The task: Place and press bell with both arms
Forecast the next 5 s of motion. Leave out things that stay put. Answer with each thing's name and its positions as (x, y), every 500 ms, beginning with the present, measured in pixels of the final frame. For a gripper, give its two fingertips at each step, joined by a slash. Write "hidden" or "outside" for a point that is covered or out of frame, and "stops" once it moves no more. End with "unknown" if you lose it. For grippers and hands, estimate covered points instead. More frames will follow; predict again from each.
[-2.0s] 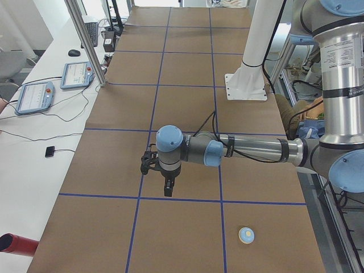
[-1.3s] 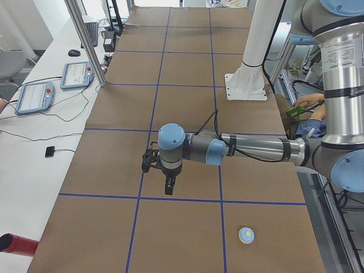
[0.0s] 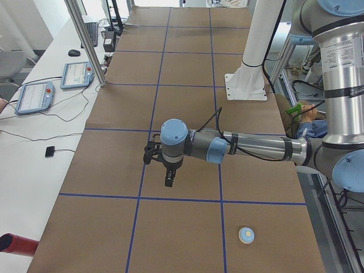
small blue bell: (246, 235) (246, 235) (246, 235) (246, 235) (246, 235) (246, 235) (246, 235) (246, 235) (246, 235) (246, 235) (244, 227)
robot's left gripper: (174, 185)/(178, 166) (202, 217)/(203, 197) (243, 239)/(240, 217) (259, 243)/(255, 221) (251, 244)/(249, 222) (244, 245)/(244, 224) (243, 245)/(243, 224) (242, 244)/(243, 223) (245, 245)/(246, 224) (246, 245)/(247, 227) (244, 236)/(244, 221)
robot's right gripper: (186, 1)/outside (185, 3)/outside (185, 4)/(184, 1) (187, 6)/(186, 3) (187, 7)/(186, 3) stops

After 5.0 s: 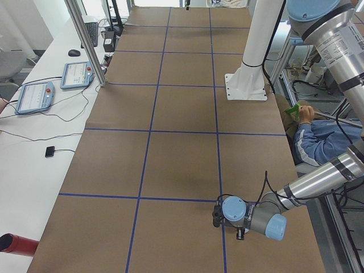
small blue bell: (243, 226) hidden hidden hidden hidden (179, 84) (178, 76) (177, 78) (177, 81) stops
robot's left gripper: (242, 233)/(243, 219) (225, 206)/(226, 193) (204, 180)/(205, 167) (184, 146)/(183, 135) (179, 111)/(178, 101) (180, 86)/(179, 78) (179, 80)/(178, 74) (178, 83)/(176, 77) (178, 85)/(177, 79) stops

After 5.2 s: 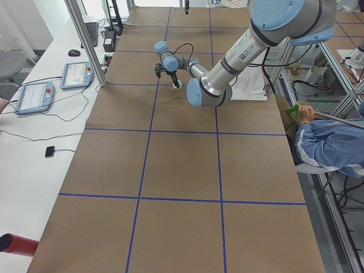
robot's left gripper: (179, 88)/(177, 81) (176, 83)/(174, 75) (172, 90)/(171, 81) (173, 107)/(173, 96) (176, 120)/(176, 108) (177, 122)/(177, 109) (177, 122)/(177, 109) (177, 121)/(177, 109) (177, 121)/(178, 108) (176, 123)/(177, 110) (175, 137)/(178, 123)
robot's right gripper: (188, 12)/(187, 9) (183, 13)/(183, 9) (173, 27)/(175, 24) (179, 55)/(179, 54) (178, 73)/(178, 73) (178, 79)/(178, 79) (179, 80)/(179, 80) (179, 80)/(179, 80) (179, 72)/(179, 72) (180, 51)/(180, 51) (180, 30)/(180, 29)

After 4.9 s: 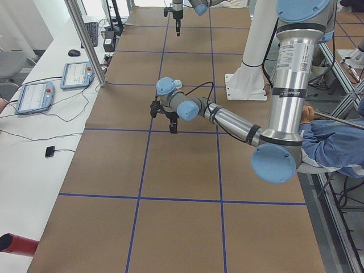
robot's left gripper: (175, 133)/(178, 119) (173, 161)/(178, 145) (169, 194)/(176, 176) (167, 194)/(171, 174) (164, 196)/(168, 176) (168, 196)/(171, 176) (168, 196)/(171, 176) (166, 194)/(169, 174) (166, 194)/(170, 174) (165, 191)/(169, 172) (166, 189)/(170, 169)
robot's right gripper: (180, 34)/(180, 34) (183, 17)/(182, 13) (185, 9)/(184, 4) (186, 7)/(185, 2) (184, 5)/(183, 1) (184, 5)/(184, 1) (183, 5)/(182, 1) stops

